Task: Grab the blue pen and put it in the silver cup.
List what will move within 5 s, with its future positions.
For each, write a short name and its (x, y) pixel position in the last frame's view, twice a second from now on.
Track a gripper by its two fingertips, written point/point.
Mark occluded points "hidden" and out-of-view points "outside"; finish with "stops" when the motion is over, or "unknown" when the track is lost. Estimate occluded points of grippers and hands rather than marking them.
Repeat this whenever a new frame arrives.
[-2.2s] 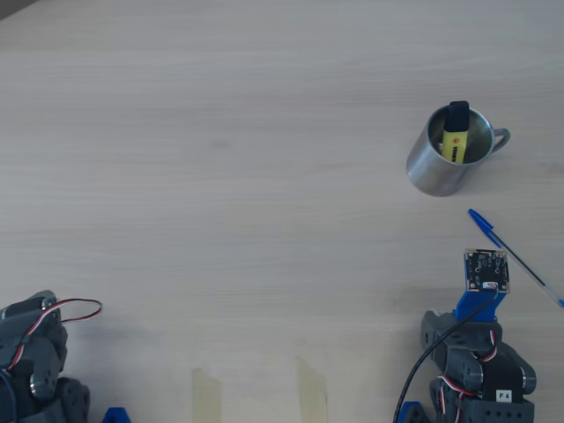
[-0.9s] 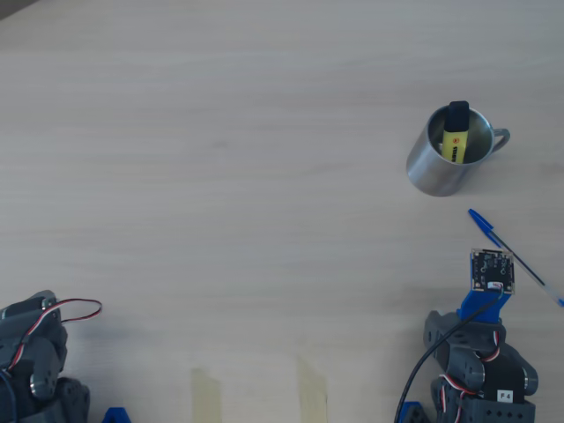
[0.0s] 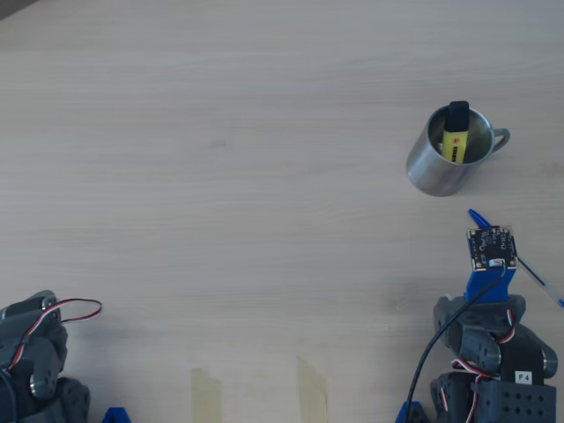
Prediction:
blue ballpoint pen: (516, 258) hidden hidden hidden hidden (516, 258) hidden hidden (513, 261) (510, 264) (506, 269)
gripper: (448, 292)/(482, 259) (463, 279)/(490, 239) (471, 262)/(488, 217) (464, 260)/(473, 217) (475, 255)/(486, 213) (473, 250)/(485, 210) (467, 268)/(478, 230) (470, 273)/(481, 235) (471, 271)/(480, 243) (472, 269)/(479, 246) (472, 269)/(477, 254)

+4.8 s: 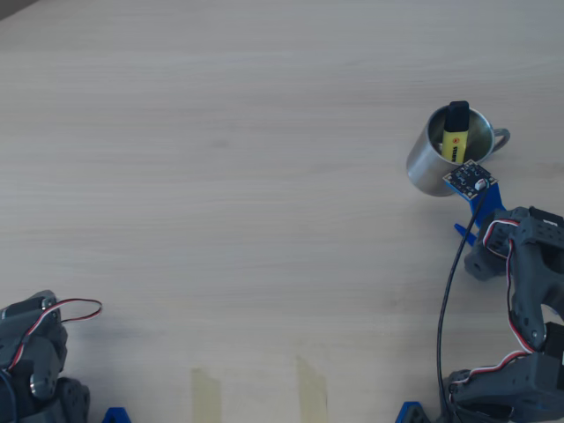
blue ballpoint pen: (509, 266) (502, 272) (495, 284) (492, 287) (490, 291) (489, 283) (477, 252) (459, 210) (449, 161) (449, 128) (480, 101)
gripper: (471, 269)/(478, 250) (472, 269)/(476, 258) (476, 269)/(478, 263) (476, 269)/(477, 266) (476, 273)/(478, 271) (473, 257)/(475, 254) (465, 229)/(467, 226) (453, 194)/(455, 191) (451, 147)/(453, 145) (455, 114)/(459, 112) (486, 87)/(491, 85)

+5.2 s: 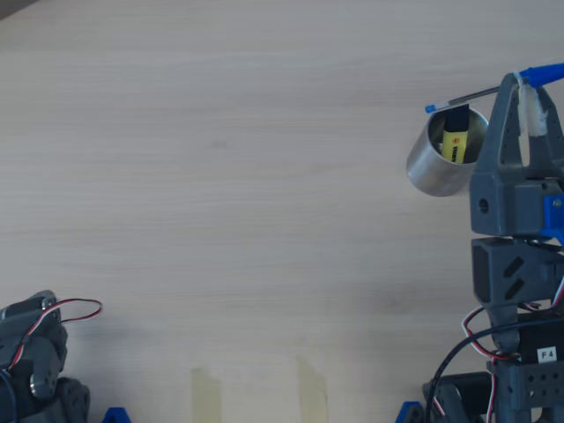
blue ballpoint pen: (500, 89) (521, 87) (502, 89) (483, 90) (466, 93) (453, 100) (446, 108) (442, 115) (441, 122) stops
gripper: (521, 78)/(527, 77) (546, 80)/(551, 81) (528, 67)/(532, 66) (499, 70)/(503, 69) (472, 76)/(475, 75) (462, 73)/(465, 72) (448, 86)/(451, 84) (447, 89)/(450, 88) (440, 96)/(443, 95) (443, 103)/(446, 101) (443, 103)/(445, 102)

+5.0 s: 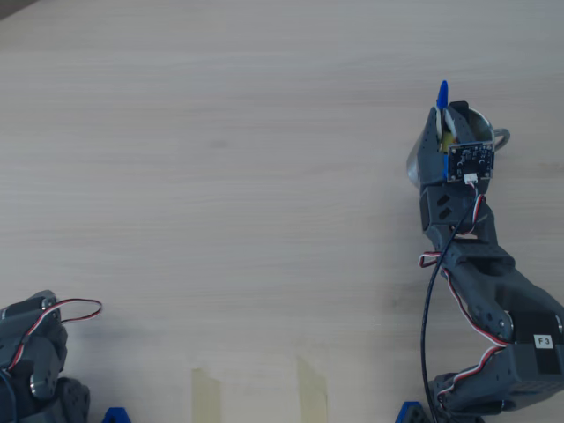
gripper: (443, 103)/(445, 102) (439, 107)/(452, 99) (432, 107)/(465, 87) (423, 116)/(460, 88) (421, 125)/(459, 95) (428, 131)/(470, 100) (437, 146)/(483, 121) (443, 179)/(490, 153) (440, 204)/(487, 180) (443, 218)/(489, 197) (432, 242)/(476, 219)

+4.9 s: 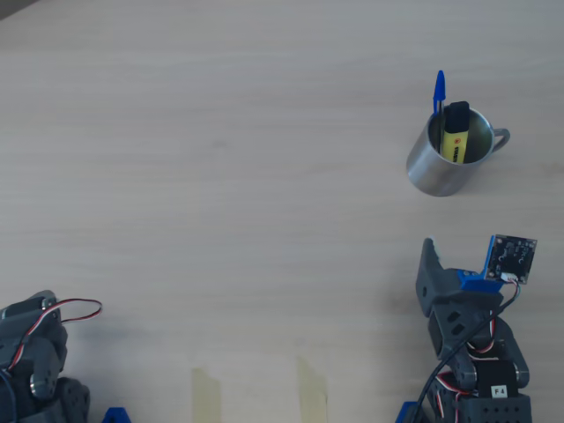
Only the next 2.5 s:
gripper: (433, 235)/(477, 213) (426, 266)/(466, 241) (418, 303)/(449, 280) (418, 305)/(437, 290) (418, 306)/(419, 306) (418, 306)/(419, 306)

